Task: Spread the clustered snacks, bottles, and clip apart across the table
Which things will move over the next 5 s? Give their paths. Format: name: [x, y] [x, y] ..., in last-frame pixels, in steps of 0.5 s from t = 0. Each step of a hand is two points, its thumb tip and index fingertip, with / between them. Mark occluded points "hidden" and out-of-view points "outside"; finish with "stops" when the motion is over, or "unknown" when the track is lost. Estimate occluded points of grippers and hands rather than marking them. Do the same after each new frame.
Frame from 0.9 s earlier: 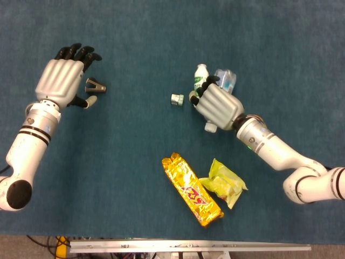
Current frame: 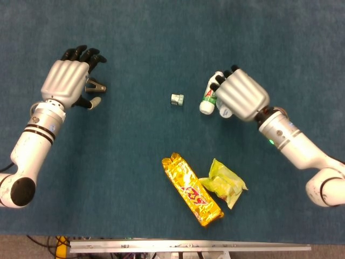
clear water bottle with blue label: [229, 96] [238, 92] [238, 97] [241, 100] [249, 96] [252, 89] [252, 84] stops
left robot hand: [100, 99]/[106, 61] [101, 99]/[108, 61] [102, 100]/[109, 62] [103, 101]/[110, 63] [105, 101]/[112, 65] [106, 102]/[114, 66] [105, 102]/[114, 67] [111, 105]/[121, 73] [131, 109]/[140, 83] [150, 109]/[159, 84] [161, 108]/[169, 85]
right robot hand: [229, 109]/[214, 90] [242, 104]/[226, 76] [244, 111]/[229, 82] [247, 114]/[236, 86] [256, 109]/[244, 81] [261, 101]/[250, 70] [271, 91]/[261, 54] [299, 86]/[292, 43] [326, 90]/[321, 43] outside outside

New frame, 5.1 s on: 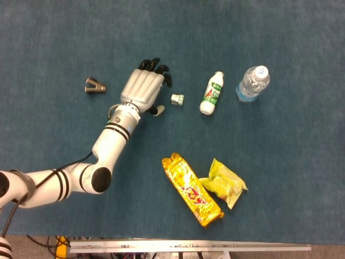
small silver metal fitting: [177, 100] [177, 100] [177, 100] [178, 100] [177, 99] [150, 98] [119, 99] [106, 100] stops
left robot hand: [163, 107]/[170, 86] [171, 109]/[177, 91] [173, 107]/[177, 93] [174, 105]/[178, 95] [174, 104]/[177, 94] [146, 104]/[150, 93] [115, 104]/[120, 91] [95, 95]/[99, 70] [68, 83]/[69, 49] [27, 98]/[26, 63] [1, 117]/[0, 81]

